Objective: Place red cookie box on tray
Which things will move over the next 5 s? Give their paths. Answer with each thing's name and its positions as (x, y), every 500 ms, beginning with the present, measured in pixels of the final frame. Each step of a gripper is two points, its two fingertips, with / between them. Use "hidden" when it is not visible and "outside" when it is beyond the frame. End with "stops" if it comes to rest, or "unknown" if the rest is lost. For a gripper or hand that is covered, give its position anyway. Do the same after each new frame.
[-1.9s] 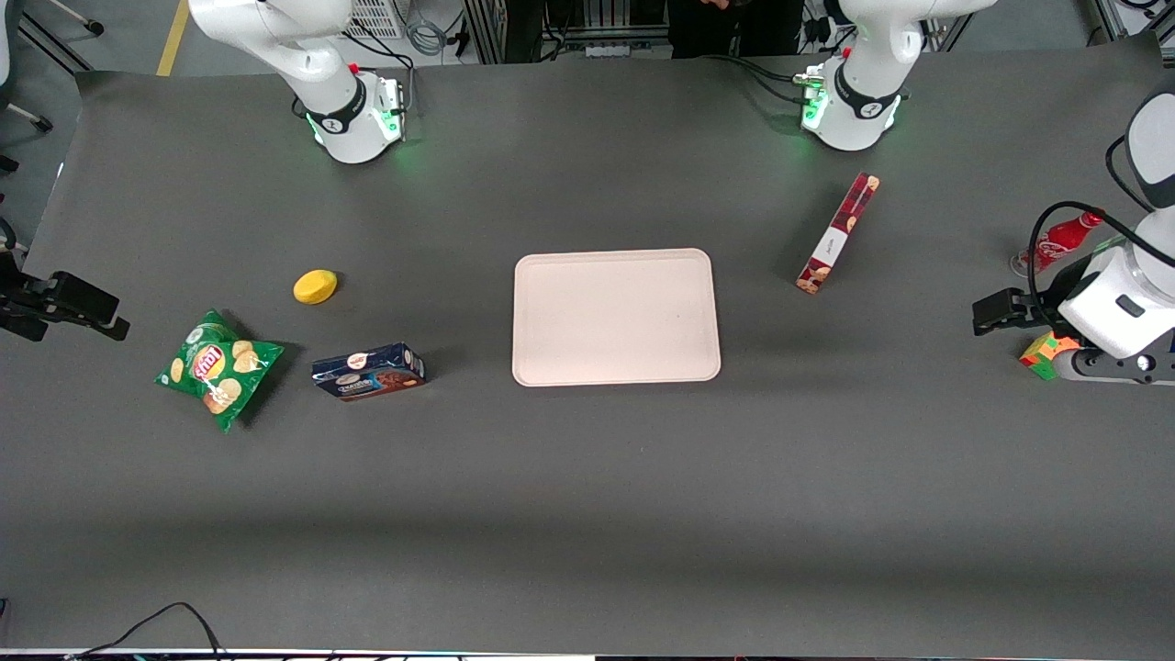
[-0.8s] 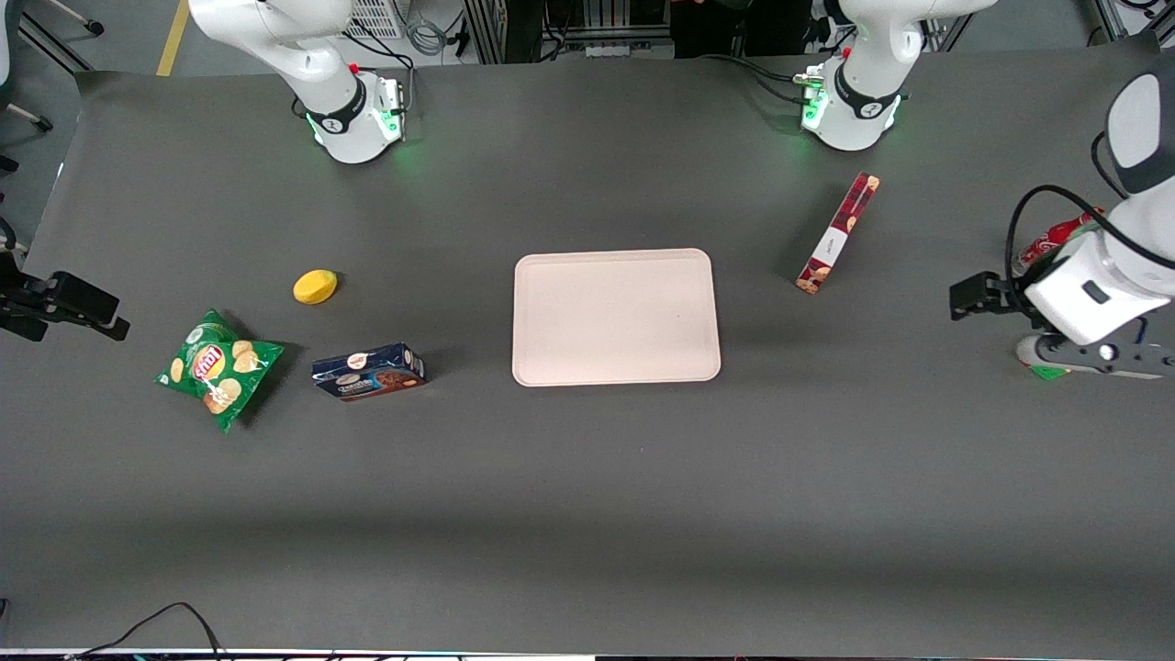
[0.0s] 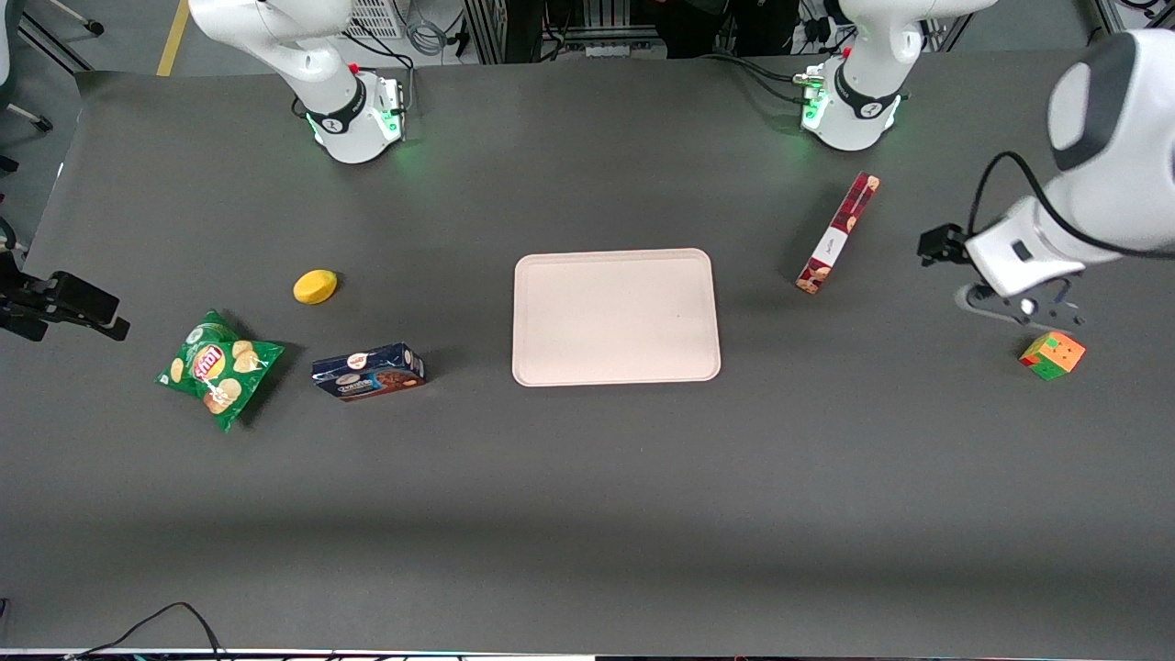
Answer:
gripper: (928, 261)/(996, 276) (892, 223)/(953, 240) (852, 211)/(905, 232) (831, 210)/(878, 237) (826, 214)/(871, 241) (847, 225)/(889, 254) (835, 226)/(875, 253) (827, 204)/(866, 231) (823, 210)/(861, 236) (821, 216)/(852, 238) (830, 226)/(840, 233)

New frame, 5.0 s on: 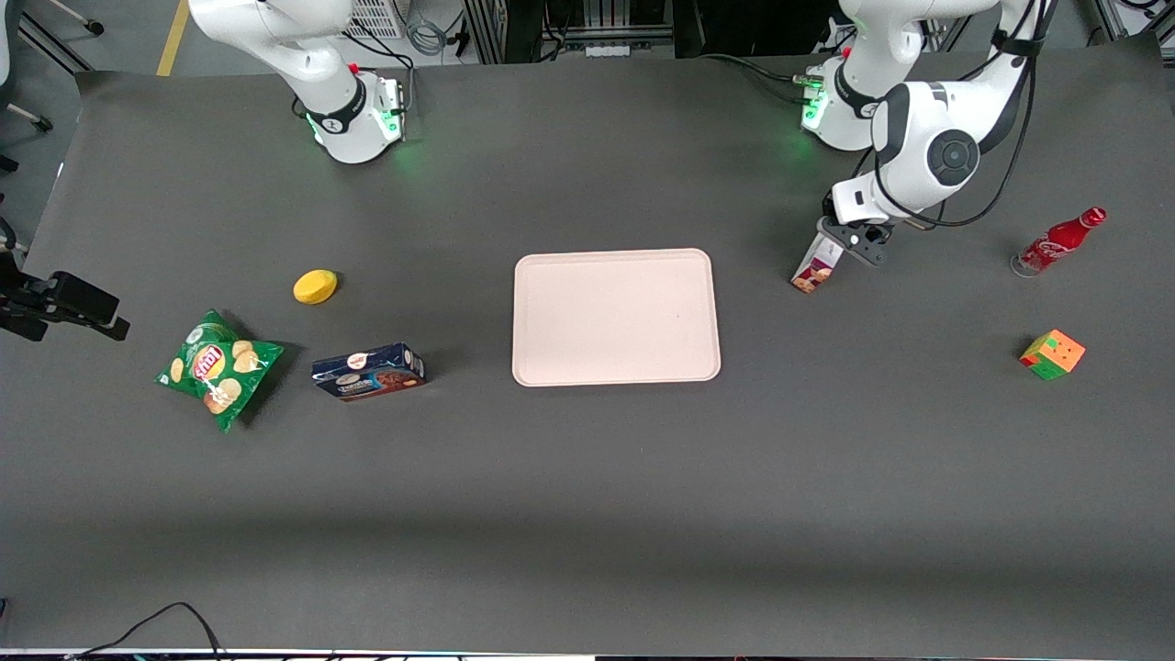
red cookie box: (835, 231) (842, 247) (883, 248) (919, 229) (813, 229) (709, 239) (694, 261) (679, 283) (674, 290) (674, 300) (674, 304)
gripper: (830, 226)/(840, 233) (833, 249)/(843, 256) (870, 253)/(881, 261) (902, 229)/(915, 237) (796, 218)/(811, 222) (688, 238)/(702, 239) (681, 276)/(693, 275) (667, 288)/(679, 288) (667, 288)/(677, 288) (668, 300)/(678, 299) (657, 303)/(688, 302)

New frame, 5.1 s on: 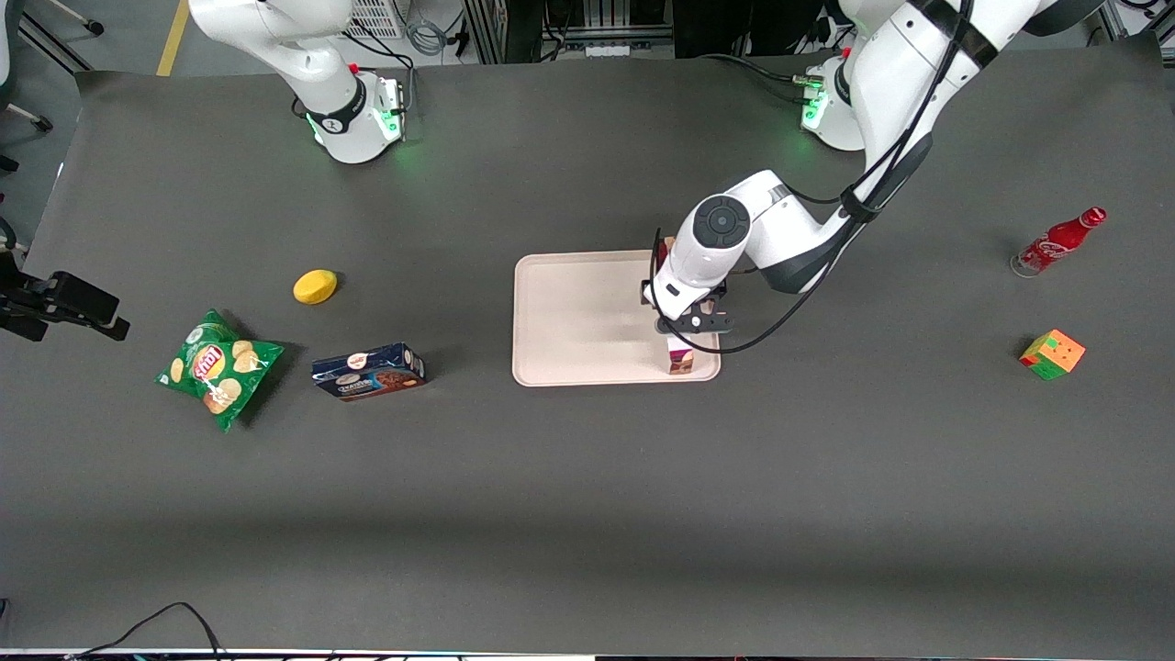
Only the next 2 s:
gripper: (654, 303)/(691, 302) (668, 313)/(718, 310) (725, 302)/(785, 301) (853, 289)/(924, 297) (926, 269)/(1004, 275)

